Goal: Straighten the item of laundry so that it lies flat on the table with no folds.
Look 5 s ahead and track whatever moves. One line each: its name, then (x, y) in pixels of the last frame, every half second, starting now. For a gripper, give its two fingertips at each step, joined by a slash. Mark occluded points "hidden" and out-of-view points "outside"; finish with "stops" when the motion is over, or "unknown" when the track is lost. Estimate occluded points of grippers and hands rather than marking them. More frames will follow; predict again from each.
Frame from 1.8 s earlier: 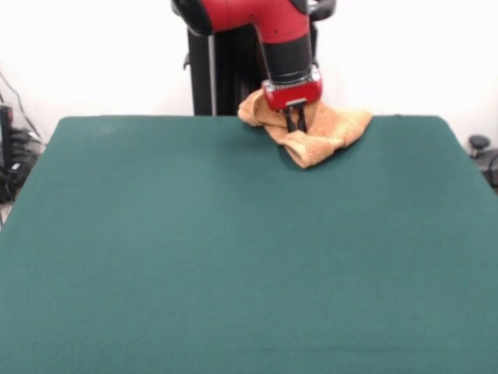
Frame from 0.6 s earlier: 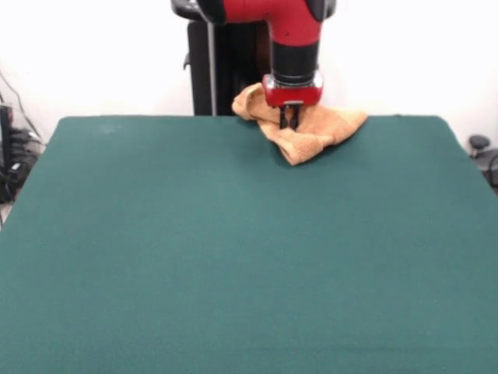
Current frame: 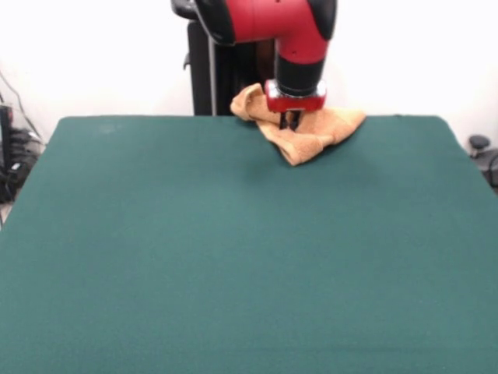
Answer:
gripper: (288, 136)/(287, 136) (287, 137)/(287, 137) (288, 137)/(282, 137) (288, 137)/(282, 137) (288, 136)/(282, 136) (282, 122)/(273, 121) (281, 102)/(258, 99) (284, 108)/(262, 106) (299, 138)/(278, 138) (291, 138)/(286, 137) (289, 137)/(287, 137)

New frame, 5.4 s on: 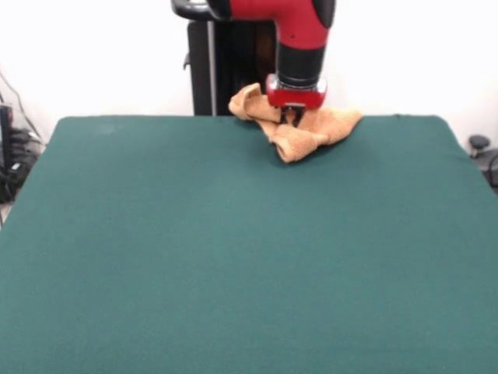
orange towel: (294, 119) (292, 119) (286, 115) (275, 99) (272, 69) (264, 68) (245, 108) (235, 126) (238, 88) (264, 31) (282, 2)
gripper: (289, 137)/(287, 137) (287, 136)/(285, 135) (281, 130)/(279, 130) (269, 112)/(267, 112) (267, 80)/(265, 79) (257, 74)/(255, 73) (238, 114)/(235, 113) (224, 140)/(221, 139) (227, 99)/(224, 98) (237, 7)/(234, 6) outside

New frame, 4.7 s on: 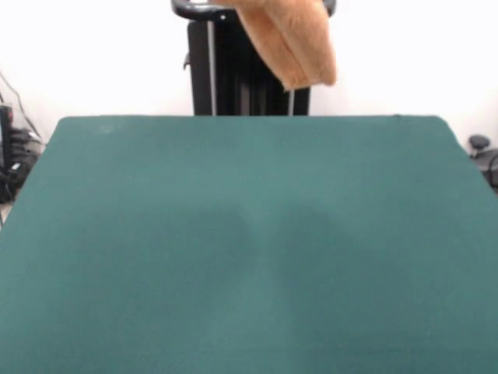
orange towel: (276, 8) (284, 0) hidden hidden (315, 0) (288, 213) (285, 235) stops

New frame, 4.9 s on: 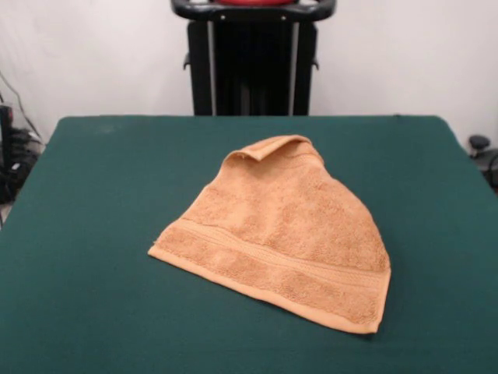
gripper: outside outside (276, 13)/(243, 4) (264, 65)/(234, 56) (258, 126)/(230, 118) (267, 163)/(241, 156) (276, 176)/(252, 170) (282, 184)/(259, 179) (283, 183)/(259, 178) (289, 176)/(264, 170) (292, 170)/(266, 164)

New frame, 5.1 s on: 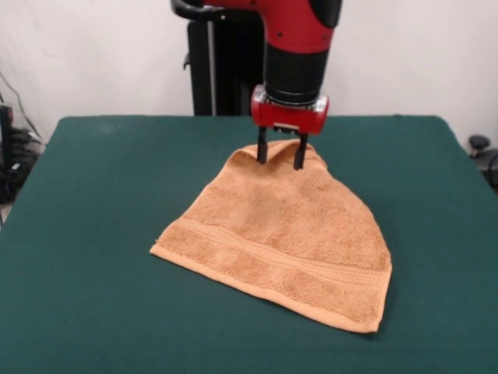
orange towel: (286, 235) (286, 235) (286, 235) (286, 235) (286, 235) (287, 235) (288, 235) (288, 235) (286, 229) (277, 216) (273, 211)
gripper: (293, 169)/(266, 164) (295, 169)/(268, 164) (301, 162)/(275, 157) (312, 139)/(286, 135) (311, 145)/(286, 141) (312, 169)/(288, 166) (308, 168)/(302, 168) (305, 168)/(304, 168) (304, 165)/(303, 165) (283, 141)/(282, 141) (278, 135)/(277, 135)

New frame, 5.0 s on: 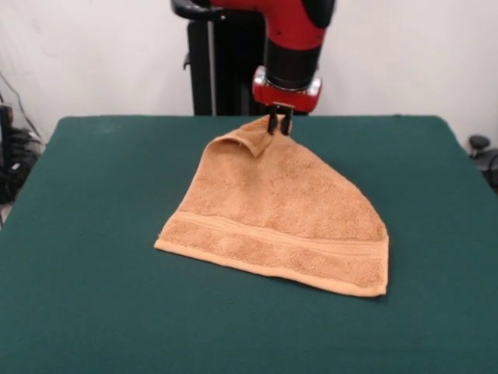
orange towel: (275, 211) (260, 208) (230, 192) (213, 184) (216, 189) (218, 192) (224, 197) stops
gripper: (278, 135)/(277, 135) (259, 136)/(258, 135) (194, 130)/(193, 130) (178, 131)/(177, 131) (193, 138)/(175, 135) (203, 142)/(181, 139) (219, 144)/(195, 141) (215, 128)/(189, 123) (205, 117)/(178, 110) (211, 126)/(184, 121) (234, 181)/(210, 178)

